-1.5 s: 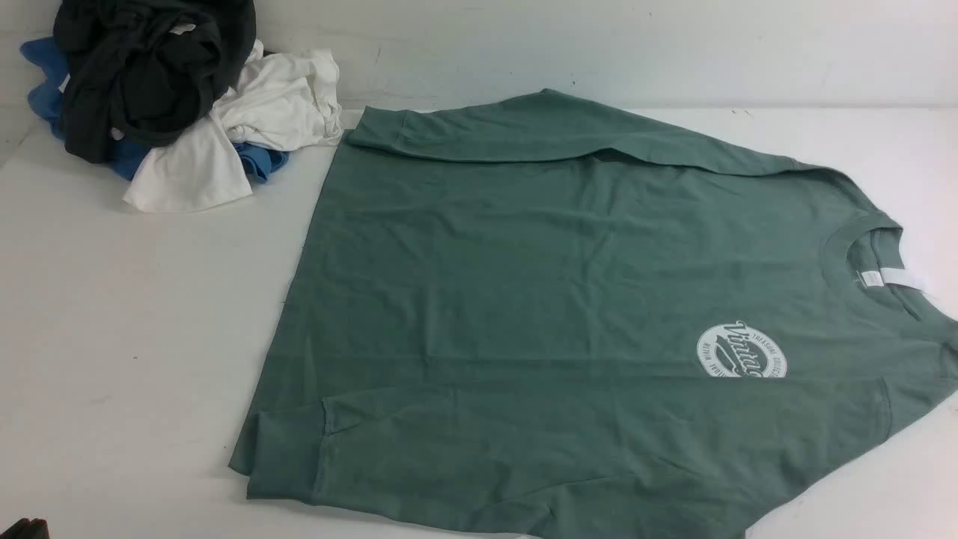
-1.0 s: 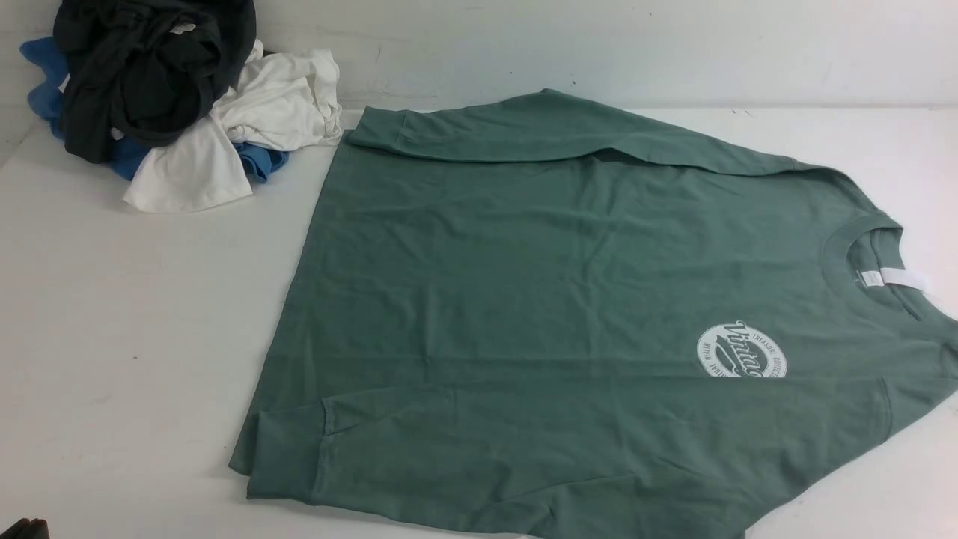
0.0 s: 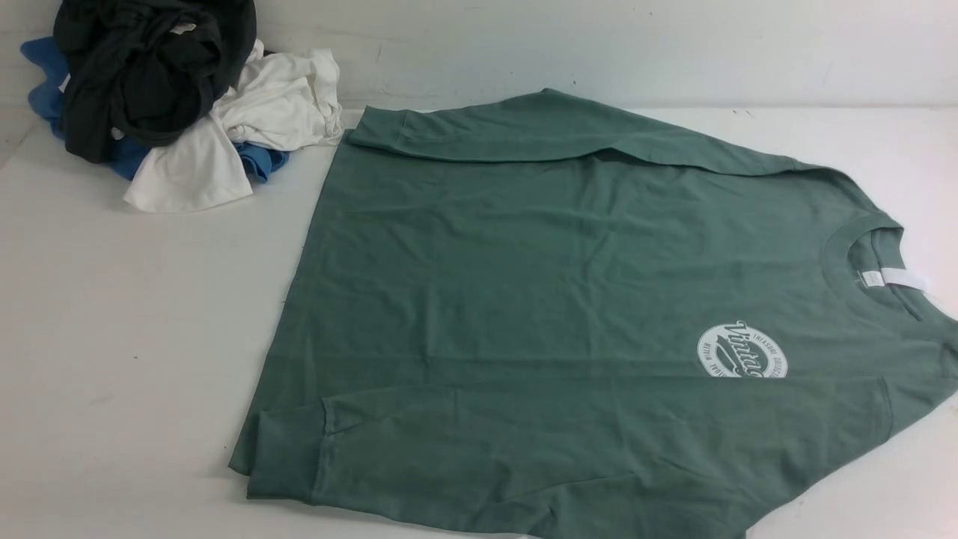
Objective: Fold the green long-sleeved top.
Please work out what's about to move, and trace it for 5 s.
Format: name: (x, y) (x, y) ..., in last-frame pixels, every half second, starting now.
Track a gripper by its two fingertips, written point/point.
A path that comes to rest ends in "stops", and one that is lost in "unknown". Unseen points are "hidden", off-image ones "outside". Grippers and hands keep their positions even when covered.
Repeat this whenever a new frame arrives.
robot's left gripper: outside outside (13, 146)/(13, 146) (226, 424)/(228, 425) (265, 442)/(296, 453) (269, 424)/(308, 433) (266, 428)/(308, 435) (263, 428)/(291, 432) (279, 410)/(279, 410) (278, 397)/(290, 399) (261, 428)/(301, 433)
robot's right gripper: outside outside outside (783, 442)/(784, 442) (752, 463)/(753, 462) (746, 452)/(746, 452) (731, 440)/(731, 439) stops

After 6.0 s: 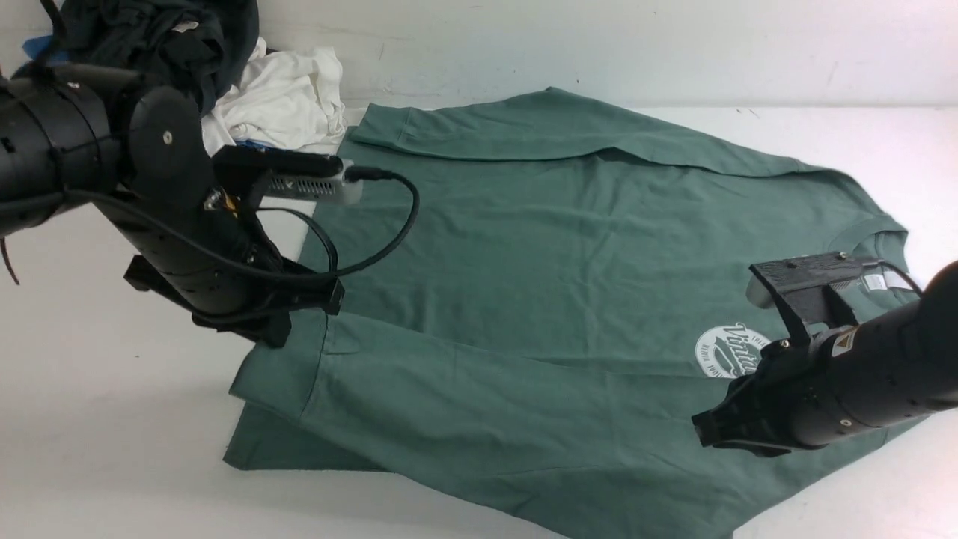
green long-sleeved top: (581, 313) (574, 287) (576, 292) (576, 292) (576, 293) (572, 295) (570, 296) (573, 310) (576, 332) (578, 341) (578, 340)
robot's left gripper: (275, 335)/(278, 336) (347, 119)/(349, 119) (364, 195)/(387, 202) (340, 208)/(366, 216) (372, 259)/(383, 262) (332, 196)/(344, 200) (355, 163)/(367, 167) (339, 194)/(351, 199) (334, 149)/(355, 148) (348, 164)/(380, 161) (389, 145)/(390, 145)
robot's right gripper: (716, 432)/(717, 432) (760, 413)/(760, 413) (753, 397)/(753, 396) (707, 400)/(708, 399) (696, 430)/(698, 430) (714, 438)/(715, 438) (700, 415)/(701, 414) (616, 426)/(618, 425) (652, 422)/(654, 421) (649, 386)/(650, 385) (653, 404)/(654, 403)

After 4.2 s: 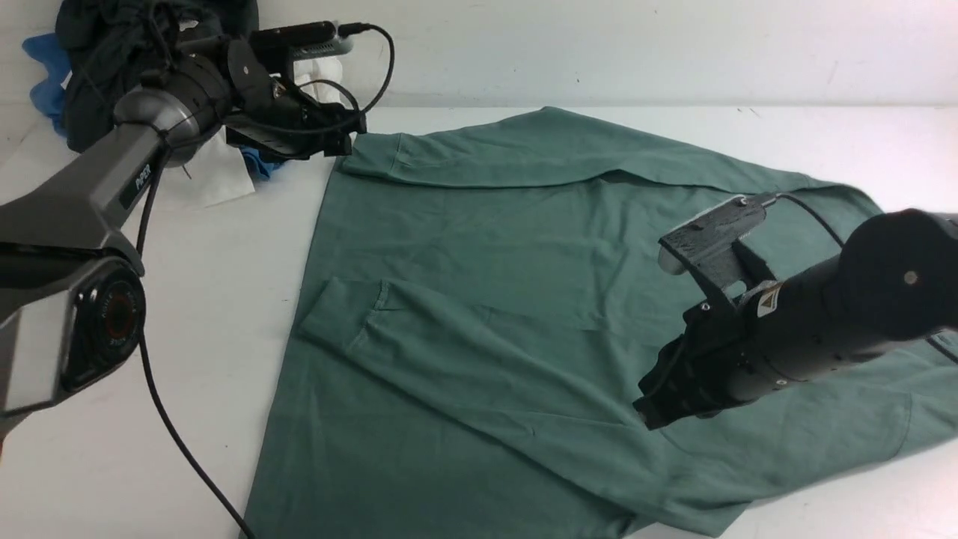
robot's left gripper: (319, 148)/(355, 144) (360, 162)/(379, 160) (389, 101)/(390, 101) (360, 51)/(361, 51) (351, 301)/(352, 302) (335, 353)/(337, 354) (300, 309)/(348, 334) (276, 538)/outside (285, 528)/outside (226, 406)/(227, 407) (196, 404)/(197, 405)
robot's right gripper: (652, 391)/(653, 390) (652, 400)/(653, 399) (659, 409)/(660, 407) (691, 416)/(693, 414) (789, 350)/(791, 350) (796, 335)/(798, 334) (793, 353)/(795, 352) (725, 354)/(726, 353) (715, 365)/(716, 364) (793, 438)/(798, 429) (851, 507)/(884, 452)

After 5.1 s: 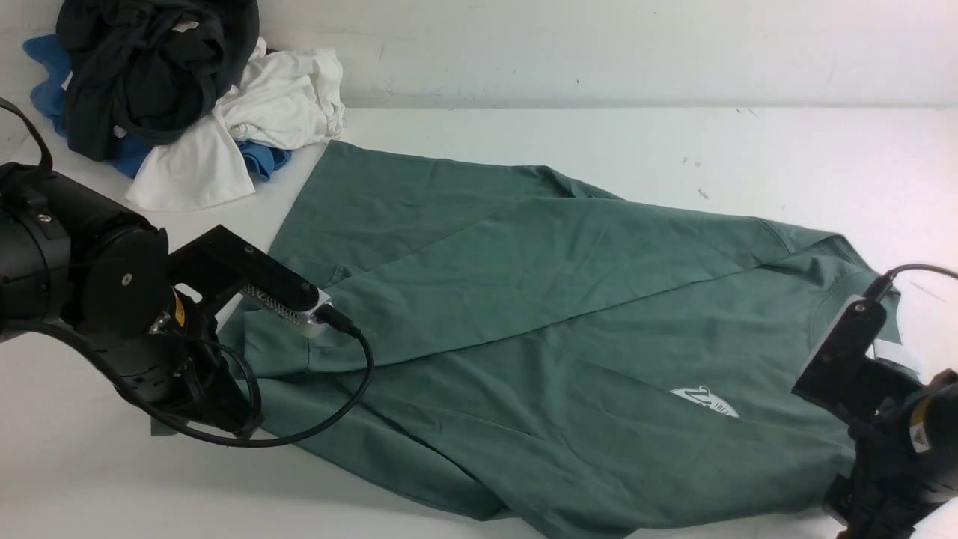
green long-sleeved top: (566, 347) (564, 313) (562, 279) (578, 278) (590, 284) (590, 284) (590, 281) (590, 277) (590, 273) (595, 263) (597, 260)
robot's left gripper: (197, 403)/(198, 404) (186, 392)/(187, 393) (236, 166)/(238, 167) (305, 207)/(312, 209) (306, 118)/(344, 128) (475, 240)/(475, 240) (494, 294)/(494, 294) (427, 229)/(427, 229) (380, 211)/(380, 211) (384, 187)/(384, 187) (425, 245)/(425, 245)
robot's right gripper: (843, 508)/(875, 454) (869, 429)/(871, 427) (932, 230)/(934, 229) (820, 230)/(825, 227) (809, 188)/(836, 182) (633, 303)/(633, 303) (670, 151)/(670, 151) (620, 252)/(620, 252) (567, 191)/(567, 191) (590, 199)/(591, 199) (736, 198)/(736, 198)

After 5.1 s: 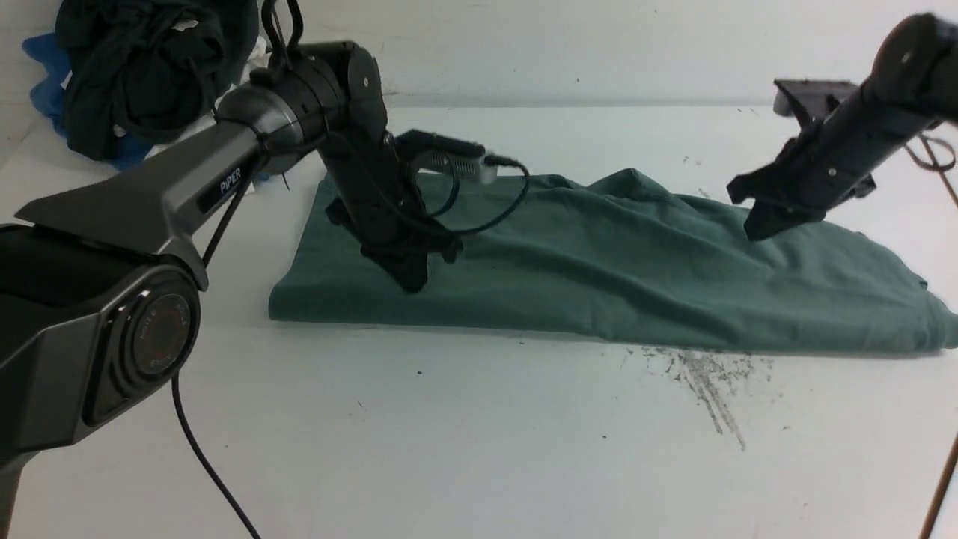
green long-sleeved top: (597, 260) (581, 260) (581, 260) (581, 260) (644, 266) (650, 271) (590, 273) (557, 275) stops
robot's left gripper: (419, 287)/(419, 287) (391, 298)/(391, 298) (265, 141)/(265, 141) (11, 268)/(11, 268) (3, 444)/(3, 444) (105, 411)/(105, 411) (115, 428)/(115, 428) (117, 433)/(117, 433) (122, 433)/(123, 433) (110, 420)/(110, 420) (56, 360)/(56, 360)
robot's right gripper: (746, 237)/(747, 237) (767, 208)/(768, 208) (911, 267)/(925, 268) (852, 318)/(908, 332) outside (753, 102)/(756, 102) (475, 281)/(478, 280) (422, 287)/(435, 284) (402, 198)/(425, 190) (461, 269)/(461, 268) (535, 261)/(535, 261)

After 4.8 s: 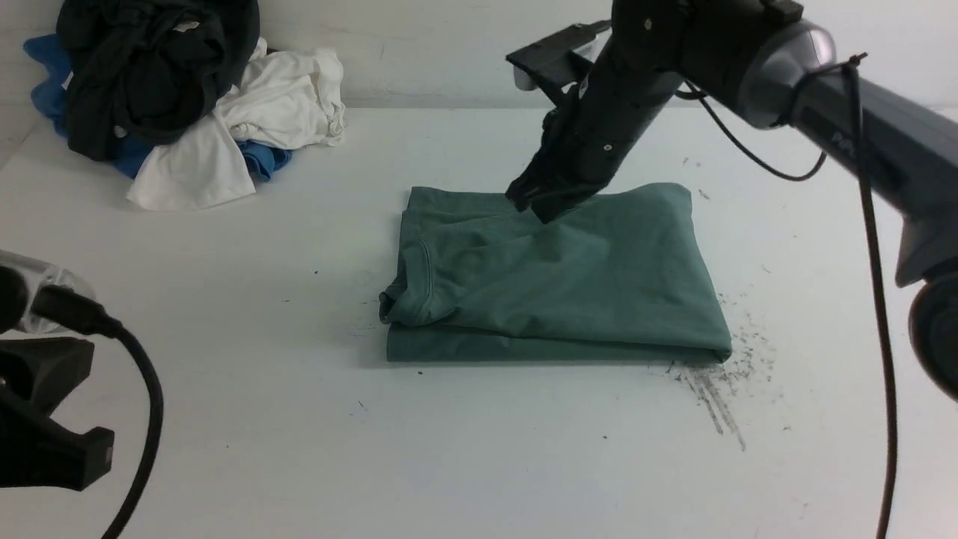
robot's left gripper: (81, 359)/(81, 359) (50, 354)/(50, 354) outside outside outside outside outside outside outside outside (29, 464)/(29, 464)
robot's right gripper: (539, 212)/(539, 212) (528, 271)/(528, 271) (574, 77)/(574, 77) (700, 85)/(700, 85) (722, 498)/(722, 497) (736, 534)/(736, 534) (876, 528)/(876, 528) outside outside stops

